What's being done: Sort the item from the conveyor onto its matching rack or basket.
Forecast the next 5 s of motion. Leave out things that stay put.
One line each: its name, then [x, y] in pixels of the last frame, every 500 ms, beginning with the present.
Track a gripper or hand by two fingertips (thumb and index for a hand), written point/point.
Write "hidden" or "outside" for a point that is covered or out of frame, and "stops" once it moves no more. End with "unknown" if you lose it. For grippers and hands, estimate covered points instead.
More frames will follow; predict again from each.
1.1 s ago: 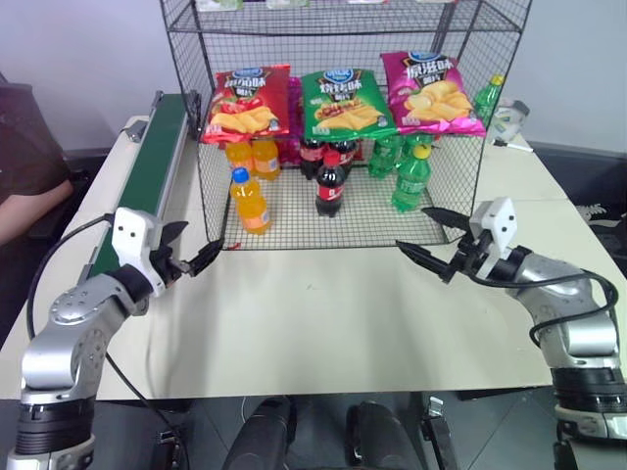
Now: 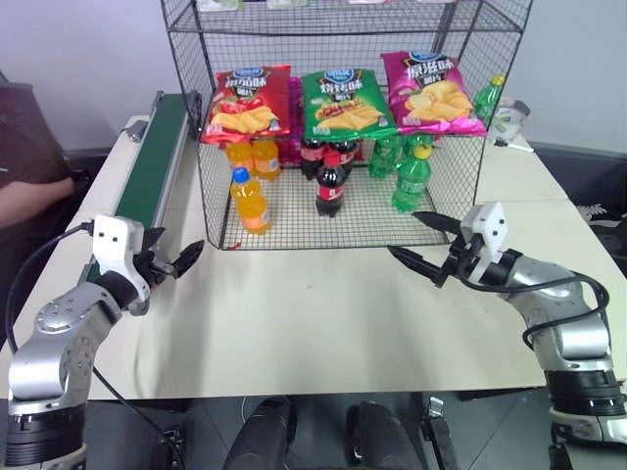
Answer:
orange soda bottle with blue cap: [251, 204] [251, 204] [252, 202] [129, 118] [108, 71] [135, 92] [137, 112] [129, 127] [117, 152] [108, 176] [94, 206]
left gripper: [165, 228]/[204, 240] [136, 216]/[183, 221] [122, 214]/[169, 214] [113, 217]/[162, 215] [105, 215]/[155, 211] [102, 209]/[153, 206] [103, 208]/[154, 204] [100, 212]/[152, 210] [100, 214]/[153, 212] [65, 215]/[120, 211] [54, 211]/[107, 204]
right gripper: [387, 246]/[411, 213] [382, 243]/[408, 209] [373, 238]/[400, 204] [369, 218]/[401, 186] [357, 201]/[393, 175] [325, 205]/[363, 181] [293, 229]/[326, 198] [288, 247]/[315, 209] [291, 262]/[315, 222] [289, 265]/[312, 225] [286, 266]/[310, 226]
human hand: outside [182, 163]/[199, 186] [235, 168]/[251, 164] [79, 67]/[110, 60] [71, 35]/[94, 33] outside outside outside outside outside outside

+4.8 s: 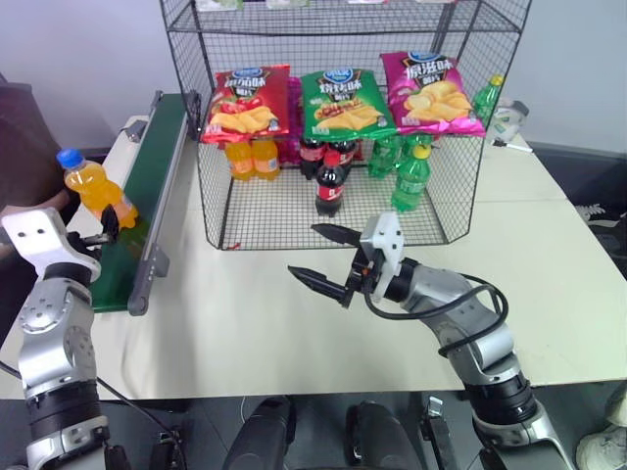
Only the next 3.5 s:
orange soda bottle with blue cap: [101, 193] [84, 226] [92, 204] [232, 203] [254, 203] stops
left gripper: [53, 211]/[110, 204] [55, 211]/[102, 204] [57, 192]/[107, 183] [206, 190]/[250, 190] [234, 188]/[268, 188] [228, 186]/[267, 185] [219, 186]/[260, 189] [210, 186]/[252, 194]
right gripper: [287, 266]/[311, 226] [285, 265]/[309, 226] [285, 265]/[308, 224] [313, 249]/[338, 210] [320, 247]/[346, 209] [320, 246]/[349, 209] [323, 245]/[351, 207] [325, 245]/[354, 205]

